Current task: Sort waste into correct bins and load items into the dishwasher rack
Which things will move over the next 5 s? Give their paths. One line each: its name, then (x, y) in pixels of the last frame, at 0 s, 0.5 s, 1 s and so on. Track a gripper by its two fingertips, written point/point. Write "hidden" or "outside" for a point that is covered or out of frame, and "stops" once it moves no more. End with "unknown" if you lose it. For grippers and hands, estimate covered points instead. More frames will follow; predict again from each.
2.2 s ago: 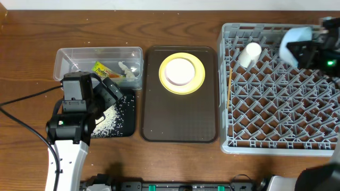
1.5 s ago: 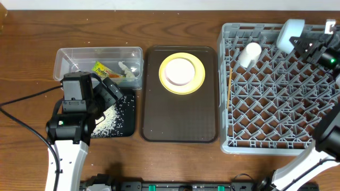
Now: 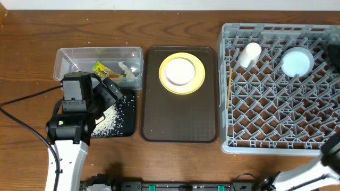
pale pink bowl: (180, 72) (180, 72) (180, 72) (180, 72) hidden hidden (227, 87) (240, 95) (249, 93) (256, 91) (257, 93)
robot's right gripper: (328, 43)/(330, 48) (244, 38)/(255, 37) (175, 70)/(185, 64) (166, 85)/(169, 81) (168, 73)/(168, 73) (214, 69)/(214, 69) (229, 79)/(229, 79) (248, 91)/(248, 91) (262, 92)/(262, 93) (269, 95)/(270, 97) (273, 94)/(276, 99)

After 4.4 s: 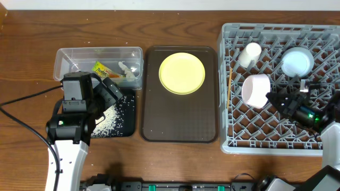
pale pink bowl: (256, 91) (257, 93) (258, 95) (259, 98) stops
robot's right gripper: (268, 95)/(268, 96) (273, 95)/(275, 99) (275, 92)/(278, 98) (249, 85)/(260, 86) (193, 93)/(209, 85) (171, 103)/(190, 92) (168, 104)/(186, 94) (162, 113)/(174, 104) (147, 138)/(159, 122) (155, 129)/(155, 129) (167, 91)/(167, 90)

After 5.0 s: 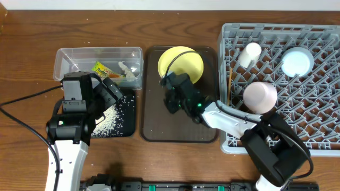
yellow plate: (181, 67) (181, 68) (178, 74) (166, 89) (165, 99) stops
robot's right gripper: (167, 91)/(167, 90) (178, 76)/(180, 75) (174, 85)/(178, 83) (156, 104)/(159, 102) (156, 118)/(158, 116) (170, 110)/(175, 107) (182, 95)/(189, 90) (182, 98)/(190, 92) (184, 93)/(195, 87) (182, 94)/(193, 89) (182, 94)/(192, 89)

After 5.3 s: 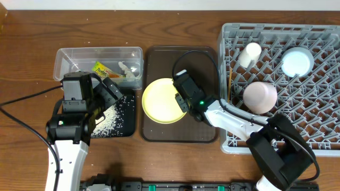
yellow plate: (165, 101) (165, 101) (165, 101) (165, 101) (177, 99) (191, 96) (222, 85) (247, 75) (252, 69) (245, 64) hidden
robot's right gripper: (182, 94)/(192, 89) (183, 95)/(192, 90) (181, 96)/(191, 91) (182, 94)/(188, 91) (187, 94)/(187, 94) (207, 87)/(207, 87) (254, 80)/(254, 80) (271, 80)/(271, 80) (271, 74)/(271, 74) (259, 68)/(259, 68) (246, 61)/(250, 61)

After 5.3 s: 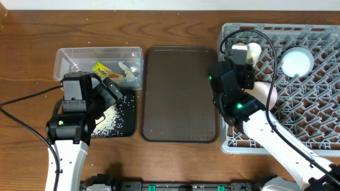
robot's right gripper: (239, 58)/(251, 60) (205, 60)/(234, 56) (197, 68)/(225, 62) (198, 72)/(225, 65) (206, 67)/(236, 60) (245, 74)/(283, 70) (287, 106)/(319, 112) (272, 101)/(300, 107) (260, 102)/(285, 108) (257, 105)/(282, 111) (248, 109)/(279, 107)

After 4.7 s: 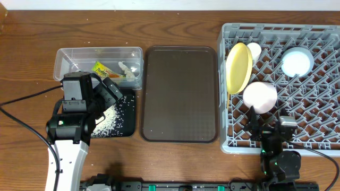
robot's left gripper: (96, 100)/(116, 84) (96, 100)/(116, 84) (96, 100)/(116, 84) (96, 100)/(116, 84) (96, 100)/(116, 84) (94, 107)/(115, 91) (97, 129)/(117, 115) (94, 106)/(116, 99) (96, 112)/(118, 106) (94, 110)/(118, 106) (99, 107)/(126, 110)

